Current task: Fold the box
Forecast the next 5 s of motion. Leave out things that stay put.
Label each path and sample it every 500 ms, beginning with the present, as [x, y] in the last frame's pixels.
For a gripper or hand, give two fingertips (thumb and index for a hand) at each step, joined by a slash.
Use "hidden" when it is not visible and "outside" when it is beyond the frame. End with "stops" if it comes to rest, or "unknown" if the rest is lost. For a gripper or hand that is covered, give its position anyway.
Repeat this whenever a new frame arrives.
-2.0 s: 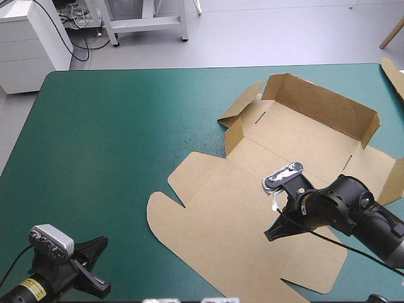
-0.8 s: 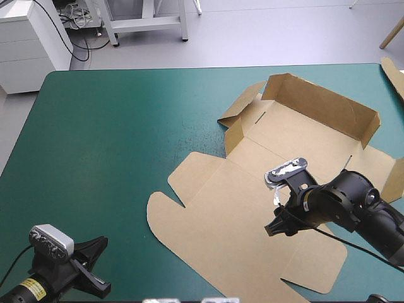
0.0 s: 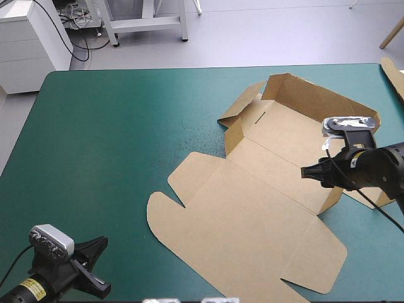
brown cardboard box: [278, 191] [278, 191] [278, 191] [278, 191] [278, 191] [278, 192] [281, 194] [286, 193] [270, 190] [233, 196] [219, 204]
right gripper: [325, 160]/[323, 184] [335, 173]/[330, 195] [340, 179]/[334, 200] [337, 175]/[328, 193] [334, 181]/[325, 194] [333, 190]/[328, 196] [334, 186]/[332, 189] [337, 162]/[335, 166] [311, 143]/[310, 147] [261, 142]/[258, 145] [222, 145]/[219, 147]
human hand: outside outside outside outside outside [1, 162]/[6, 158] [34, 132]/[44, 127] [66, 82]/[76, 87] outside outside outside

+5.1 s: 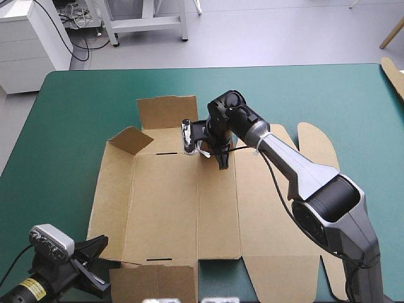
left gripper: [103, 235]/[107, 238] [103, 235]/[108, 238] [104, 236]/[108, 238] [104, 236]/[109, 239] [102, 235]/[107, 238] [100, 233]/[104, 236] [100, 233]/[104, 236] [95, 231]/[112, 241] [88, 229]/[115, 243] [90, 222]/[111, 226] [88, 206]/[99, 210]
right gripper: [215, 146]/[211, 148] [214, 149]/[210, 151] [213, 132]/[206, 144] [245, 105]/[242, 123] [287, 151]/[282, 163] [318, 210]/[313, 214] [322, 226]/[318, 229] [323, 231]/[319, 234] stops

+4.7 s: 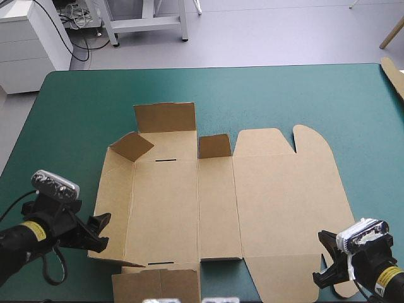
brown cardboard box: [221, 208] [221, 208] [221, 208] [221, 208] [221, 208] [217, 207] [211, 204] [208, 199] [210, 199] [214, 203] [213, 205]
left gripper: [93, 218]/[110, 215] [84, 197]/[92, 206] [76, 177]/[75, 197] [95, 195]/[98, 213] [108, 213]/[114, 224] [107, 217]/[111, 221] [103, 188]/[107, 192] [116, 147]/[119, 151] [146, 133]/[149, 137] [169, 133]/[171, 137] [172, 136]/[174, 140]

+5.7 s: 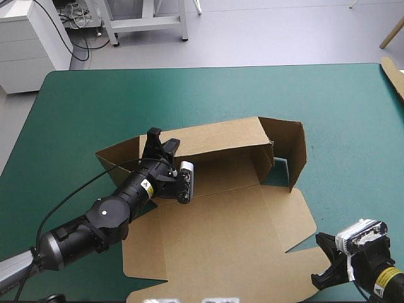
right gripper: [320, 233]/[316, 236] [320, 233]/[316, 236] [327, 229]/[309, 240] [330, 227]/[309, 240] [339, 212]/[316, 224] [329, 177]/[305, 186] [316, 141]/[300, 152] [299, 100]/[293, 119] [280, 88]/[276, 105] [268, 98]/[266, 106] [266, 114]/[264, 118]

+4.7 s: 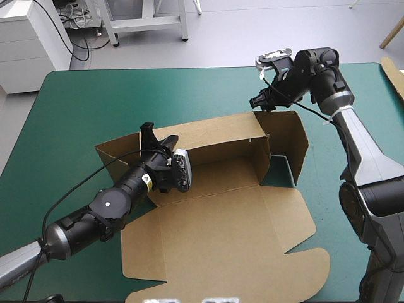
brown cardboard box: [213, 207] [211, 210] [209, 211] [209, 211] [209, 211] [209, 211] [206, 211] [202, 211] [205, 210] [216, 211] [235, 208]
left gripper: [175, 136]/[177, 140] [175, 136]/[177, 140] [175, 136]/[177, 140] [175, 136]/[178, 140] [175, 137]/[178, 141] [177, 138]/[179, 143] [183, 139]/[188, 154] [187, 142]/[197, 165] [180, 151]/[192, 173] [151, 143]/[164, 161] [117, 120]/[135, 142]
right gripper: [266, 106]/[263, 110] [267, 120]/[265, 123] [270, 138]/[268, 142] [264, 147]/[262, 151] [256, 155]/[254, 158] [255, 153]/[253, 157] [252, 152]/[251, 156] [248, 152]/[246, 156] [251, 151]/[249, 154] [263, 151]/[261, 155] [284, 147]/[282, 151]

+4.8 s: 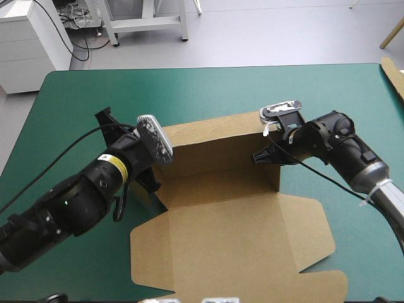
brown cardboard box: [227, 211] [246, 203] [247, 196] [249, 198] [250, 200] [250, 201] [250, 201] [250, 201] [252, 197] [262, 175] [271, 157]
left gripper: [136, 129]/[153, 151] [91, 108]/[112, 129] [66, 140]/[92, 152] [74, 207]/[80, 208] [68, 223]/[74, 225] [66, 230]/[72, 232] stops
right gripper: [273, 150]/[271, 153] [298, 143]/[296, 147] [290, 127]/[287, 130] [285, 127]/[282, 129] [285, 129]/[281, 132] [287, 130]/[281, 134] [291, 130]/[282, 135] [293, 134]/[283, 139] [289, 140]/[285, 142] [306, 112]/[302, 115] [331, 96]/[328, 98]

